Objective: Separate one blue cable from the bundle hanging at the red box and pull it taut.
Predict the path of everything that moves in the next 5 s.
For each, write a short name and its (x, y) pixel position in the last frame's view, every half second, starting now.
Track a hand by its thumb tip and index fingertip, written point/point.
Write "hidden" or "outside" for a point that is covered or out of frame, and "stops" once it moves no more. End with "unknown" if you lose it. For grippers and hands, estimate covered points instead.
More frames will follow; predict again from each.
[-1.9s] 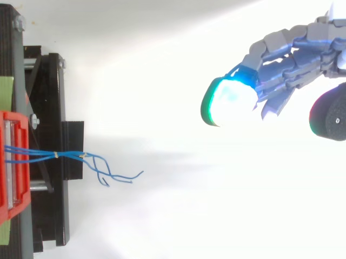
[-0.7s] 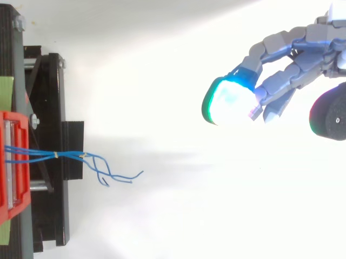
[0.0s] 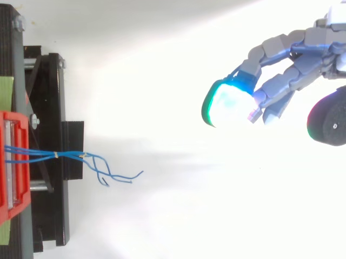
blue cable: (65, 154) (65, 154) (65, 154) (65, 154) (65, 154) (65, 155) (66, 159) (69, 169) (72, 179) (76, 181) (79, 182)
blue cable: (69, 155) (69, 155) (69, 155) (69, 155) (69, 155) (69, 156) (69, 160) (72, 171) (77, 183) (80, 186) (86, 190)
blue cable: (67, 154) (67, 154) (67, 154) (67, 154) (67, 154) (67, 155) (68, 156) (71, 163) (75, 170) (79, 172) (86, 171)
five-fingered robot hand: (308, 130)/(218, 122) (242, 124)/(174, 96) (158, 139)/(113, 110) (126, 145)/(86, 120) (109, 160)/(67, 133) (106, 179)/(60, 148) (102, 190)/(61, 162) (100, 202)/(64, 178) (100, 213)/(65, 190) (102, 215)/(67, 192) (101, 212)/(69, 191)

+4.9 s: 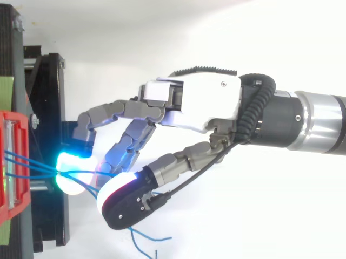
blue cable: (80, 182) (74, 181) (74, 183) (75, 182) (76, 181) (80, 180) (86, 177) (92, 173) (98, 169) (95, 169) (89, 173)
blue cable: (86, 188) (85, 199) (82, 199) (83, 201) (84, 202) (89, 200) (98, 194) (104, 190) (110, 185) (104, 186) (98, 188)
blue cable: (85, 172) (90, 168) (89, 172) (89, 173) (88, 173) (91, 174) (97, 176) (98, 173) (98, 171) (97, 173) (95, 178)
five-fingered robot hand: (102, 213)/(71, 192) (96, 209)/(63, 189) (96, 211)/(62, 191) (91, 206)/(67, 194) (87, 202)/(71, 197) (90, 203)/(80, 198) (106, 212)/(97, 196) (108, 204)/(102, 192) (110, 196)/(106, 188) (113, 204)/(106, 189) (119, 215)/(107, 191)

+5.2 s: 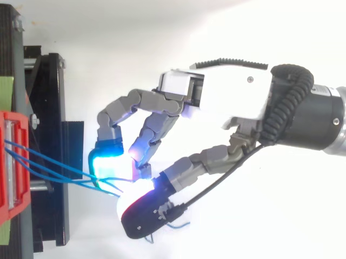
blue cable: (87, 175) (83, 182) (82, 185) (80, 186) (77, 184) (76, 181) (75, 177) (72, 174) (72, 176) (72, 181) (72, 181)
blue cable: (95, 189) (91, 197) (90, 202) (90, 206) (90, 209) (90, 211) (90, 213) (89, 213) (89, 213) (88, 209) (88, 209)
blue cable: (94, 180) (92, 190) (91, 195) (91, 200) (92, 206) (95, 207) (97, 209) (96, 210) (89, 213) (85, 214) (79, 217)
five-fingered robot hand: (121, 219)/(108, 191) (123, 234)/(111, 202) (117, 230)/(111, 205) (118, 231)/(114, 208) (125, 237)/(118, 210) (125, 239)/(119, 210) (125, 241)/(119, 211) (115, 227)/(117, 209) (121, 233)/(117, 209) (125, 237)/(117, 209) (124, 238)/(116, 209)

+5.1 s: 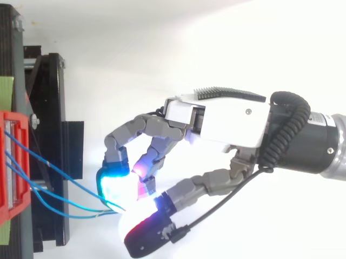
blue cable: (72, 181) (72, 170) (72, 170) (72, 168) (75, 166) (77, 165) (78, 166) (83, 161) (95, 149) (101, 142) (101, 143)
blue cable: (88, 209) (82, 216) (82, 212) (81, 210) (76, 209) (75, 209) (76, 210) (75, 207) (74, 201) (74, 196) (74, 197)
blue cable: (78, 217) (72, 223) (72, 221) (72, 220) (70, 219) (69, 219) (69, 220) (68, 217) (67, 211) (67, 207) (67, 207)
five-fingered robot hand: (123, 238)/(116, 209) (117, 228)/(117, 208) (117, 229)/(119, 207) (117, 226)/(119, 205) (112, 218)/(112, 201) (115, 217)/(113, 202) (120, 218)/(117, 204) (120, 209)/(117, 198) (121, 185)/(117, 184) (122, 171)/(117, 177) (122, 171)/(117, 178)

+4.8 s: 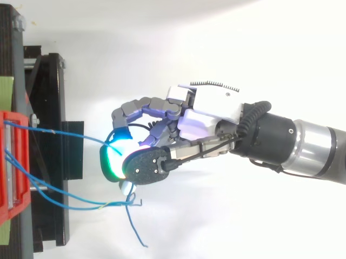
blue cable: (101, 142) (102, 143) (103, 144) (105, 146) (106, 148) (107, 146) (107, 140) (108, 135) (110, 136) (113, 142) (117, 154)
blue cable: (74, 196) (75, 198) (76, 200) (95, 195) (103, 187) (101, 183) (100, 181) (99, 177) (96, 197) (95, 208) (101, 222)
blue cable: (67, 207) (67, 208) (67, 209) (74, 207) (78, 205) (81, 203) (86, 199) (90, 195) (86, 201) (86, 211) (90, 229)
five-fingered robot hand: (122, 171)/(117, 178) (122, 172)/(117, 180) (123, 172)/(117, 182) (124, 171)/(117, 184) (124, 173)/(117, 186) (129, 173)/(124, 180) (138, 173)/(137, 171) (146, 172)/(148, 163) (159, 175)/(155, 168) (165, 182)/(160, 177) (182, 193)/(175, 188)

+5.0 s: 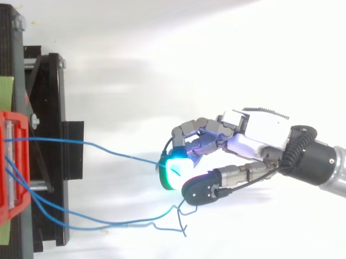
blue cable: (117, 154) (124, 149) (127, 140) (134, 129) (130, 132) (130, 132) (133, 111) (136, 108) (138, 99) (139, 95) (143, 83)
blue cable: (101, 222) (105, 225) (109, 222) (62, 214) (58, 212) (62, 212) stops
blue cable: (90, 229) (95, 236) (40, 232) (45, 225) (56, 224) (60, 226) stops
five-fingered robot hand: (182, 193)/(175, 188) (195, 187)/(187, 183) (200, 185)/(191, 180) (214, 172)/(207, 163) (208, 176)/(204, 165) (205, 180)/(202, 167) (203, 164)/(195, 153) (204, 160)/(194, 154) (192, 145)/(181, 151) (187, 139)/(174, 152) (186, 123)/(172, 143)

